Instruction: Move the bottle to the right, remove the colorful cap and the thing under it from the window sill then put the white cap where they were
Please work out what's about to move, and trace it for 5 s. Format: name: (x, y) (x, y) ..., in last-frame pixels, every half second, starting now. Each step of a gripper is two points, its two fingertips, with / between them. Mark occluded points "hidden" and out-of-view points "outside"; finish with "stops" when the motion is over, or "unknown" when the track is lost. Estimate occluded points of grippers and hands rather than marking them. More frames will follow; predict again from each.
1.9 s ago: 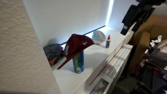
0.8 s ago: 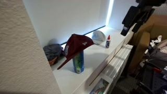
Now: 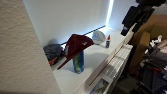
gripper: (133, 31)/(123, 34) (132, 30)/(122, 33) (145, 25)/(120, 19) outside outside outside outside outside outside (115, 12)/(107, 10) (113, 14)/(109, 11)

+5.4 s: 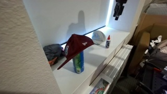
gripper: (116, 20)/(114, 17) (114, 24)/(112, 22) (112, 29)/(111, 27) (111, 34)/(109, 31) (112, 37)/(110, 34) (111, 37)/(110, 34) (110, 38)/(109, 34) (109, 42)/(109, 39) (109, 42)/(108, 39) stops

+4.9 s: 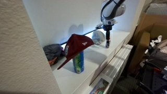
small glue bottle with red tip: (108, 42) (108, 42) (108, 43) (112, 31) (117, 19) (124, 10) (124, 5) (120, 5) (119, 15) (117, 29) (115, 36)
gripper: (108, 43)/(108, 40) (108, 43)/(108, 40) (108, 43)/(108, 41) (109, 38)/(109, 36) (118, 19)/(118, 17) (126, 8)/(126, 7) (126, 4)/(127, 4) (121, 2)/(122, 1) (118, 13)/(120, 12) (119, 19)/(119, 18) (120, 20)/(120, 20)

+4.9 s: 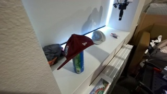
maroon baseball cap: (76, 48) (76, 48) (76, 48) (76, 48) (76, 48) (76, 48) (76, 48) (76, 48) (76, 50) (73, 66) hidden
gripper: (120, 21)/(120, 20) (120, 21)/(120, 20) (111, 28)/(109, 27) (112, 29)/(108, 28) (104, 33)/(99, 32) (104, 25)/(96, 23) (103, 23)/(95, 22) (99, 27)/(91, 26) (89, 39)/(79, 40) (73, 40)/(59, 43) (74, 39)/(60, 42)

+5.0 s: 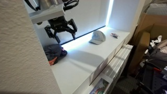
gripper: (74, 39)/(60, 42) (74, 39)/(60, 42) (73, 43)/(62, 42) (84, 46)/(77, 43) (84, 43)/(78, 38) (94, 32)/(92, 27) (98, 30)/(97, 25) (99, 33)/(101, 29) (99, 34)/(100, 31) (99, 36)/(100, 33) (98, 34)/(98, 34)

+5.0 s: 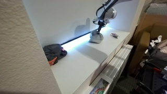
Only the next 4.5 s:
white baseball cap: (96, 37) (91, 29) (85, 22) (76, 25) (68, 31) (70, 43) (75, 54) (74, 58) (73, 62) (72, 63)
gripper: (98, 34)/(98, 34) (94, 22)/(94, 22) (87, 12)/(87, 12) (77, 18)/(77, 18) (68, 18)/(67, 18) (71, 31)/(71, 31) (76, 48)/(75, 48) (74, 51)/(71, 51) (71, 47)/(66, 48) (78, 32)/(71, 30)

